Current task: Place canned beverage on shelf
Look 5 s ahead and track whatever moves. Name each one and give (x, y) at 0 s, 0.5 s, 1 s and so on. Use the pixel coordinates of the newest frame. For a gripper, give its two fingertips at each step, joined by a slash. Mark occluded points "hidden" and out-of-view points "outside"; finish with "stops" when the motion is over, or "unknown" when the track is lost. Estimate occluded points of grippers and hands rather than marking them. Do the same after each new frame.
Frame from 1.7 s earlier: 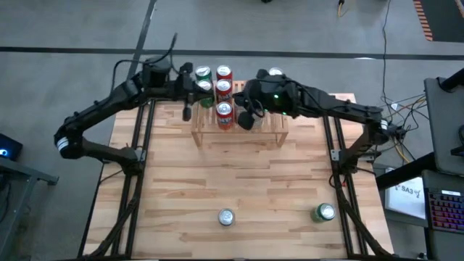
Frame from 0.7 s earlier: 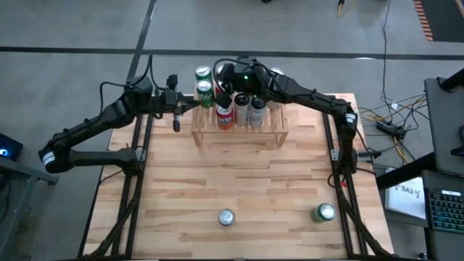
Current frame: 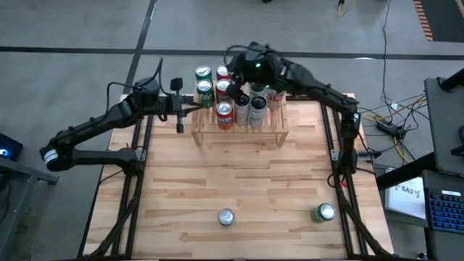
robot's left gripper: (204, 106)/(204, 106) (207, 118)/(207, 118) (214, 129)/(214, 129) (221, 130)/(221, 130) (226, 124)/(226, 124) (224, 121)/(224, 121) (214, 93)/(214, 93) (225, 84)/(225, 84) (225, 85)/(225, 85) (224, 87)/(224, 87) (224, 90)/(224, 90)
robot's right gripper: (227, 68)/(227, 68) (255, 67)/(255, 67) (259, 87)/(259, 87) (267, 94)/(267, 94) (265, 97)/(265, 97) stops

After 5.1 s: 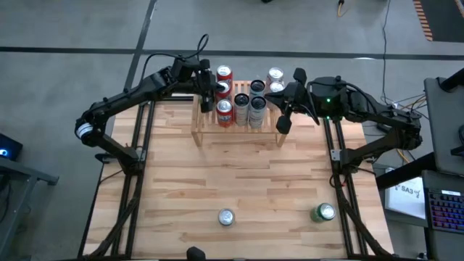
robot's left gripper: (224, 90)/(224, 90) (225, 89)/(225, 89) (219, 85)/(219, 85) (217, 85)/(217, 85) (219, 86)/(219, 86) (221, 85)/(221, 85) (213, 82)/(213, 82) (205, 104)/(205, 104) (195, 93)/(195, 93) (193, 75)/(193, 75) (196, 78)/(196, 78)
robot's right gripper: (264, 96)/(264, 96) (264, 97)/(264, 97) (264, 97)/(264, 97) (264, 97)/(264, 97) (264, 97)/(264, 97) (264, 97)/(264, 97) (264, 97)/(264, 97) (263, 101)/(263, 101) (254, 122)/(254, 122) stops

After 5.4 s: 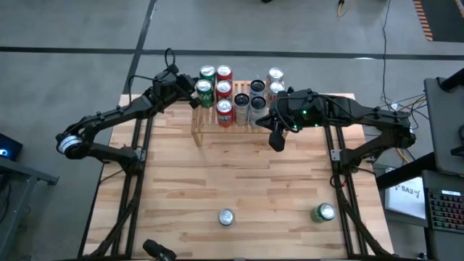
robot's left gripper: (198, 79)/(198, 79) (190, 77)/(190, 77) (196, 101)/(196, 101) (199, 119)/(199, 119) (199, 122)/(199, 122) (198, 121)/(198, 121) (197, 118)/(197, 118) (197, 115)/(197, 115) stops
robot's right gripper: (256, 123)/(256, 123) (256, 123)/(256, 123) (253, 132)/(253, 132) (255, 181)/(255, 181) (308, 196)/(308, 196) (318, 203)/(318, 203) (327, 203)/(327, 203) (326, 201)/(326, 201) (324, 214)/(339, 210) (320, 216)/(338, 211) (317, 216)/(335, 211)

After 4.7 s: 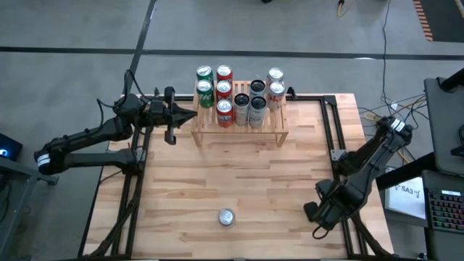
green Sprite can: hidden hidden hidden (277, 170) (257, 160) (233, 147) (220, 152) (214, 156) (210, 152) (205, 141) (203, 131)
robot's left gripper: (197, 113)/(197, 113) (197, 113)/(197, 113) (197, 113)/(197, 113) (197, 113)/(197, 113) (201, 124)/(200, 126) (208, 136)/(203, 153) (217, 142)/(215, 159) (217, 149)/(214, 165) (216, 147)/(213, 162) (210, 137)/(209, 152) (200, 122)/(202, 138)
robot's right gripper: (319, 216)/(337, 211) (316, 216)/(334, 211) (317, 214)/(332, 211) (289, 182)/(301, 177) (253, 162)/(262, 150) (239, 153)/(245, 139) (224, 158)/(228, 143) (216, 159)/(220, 145) (214, 159)/(218, 142) (217, 154)/(222, 136) (225, 151)/(230, 132)

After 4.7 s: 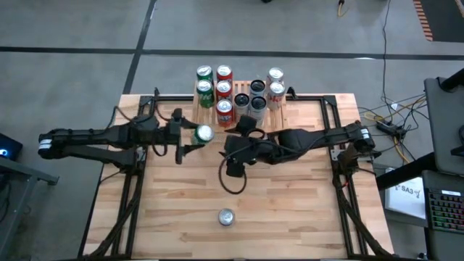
green Sprite can: (202, 136) (204, 128) (205, 121) (205, 115) (201, 115) (199, 115) (201, 114) stops
robot's left gripper: (204, 129)/(205, 145) (201, 121)/(203, 137) (200, 113)/(203, 127) (206, 110)/(209, 123) (200, 111)/(203, 124) (199, 109)/(203, 121) (201, 107)/(206, 118) (203, 108)/(208, 118) (204, 108)/(209, 118) (204, 109)/(210, 122) (203, 110)/(208, 123)
robot's right gripper: (220, 151)/(225, 132) (226, 152)/(230, 133) (232, 151)/(237, 132) stops

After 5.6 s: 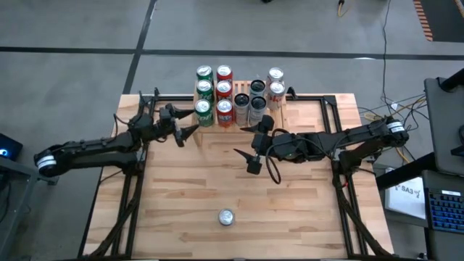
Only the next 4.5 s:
robot's left gripper: (195, 111)/(200, 125) (198, 124)/(199, 128) (200, 123)/(200, 123) (198, 122)/(198, 122) (196, 122)/(196, 122) (196, 121)/(196, 122) (197, 121)/(197, 121) stops
robot's right gripper: (234, 148)/(240, 129) (234, 149)/(240, 131) (234, 149)/(240, 131) (232, 147)/(237, 130) (223, 117)/(224, 112) (211, 103)/(211, 103) (206, 98)/(206, 98) (206, 100)/(206, 100) (206, 103)/(206, 103) (208, 106)/(208, 106)

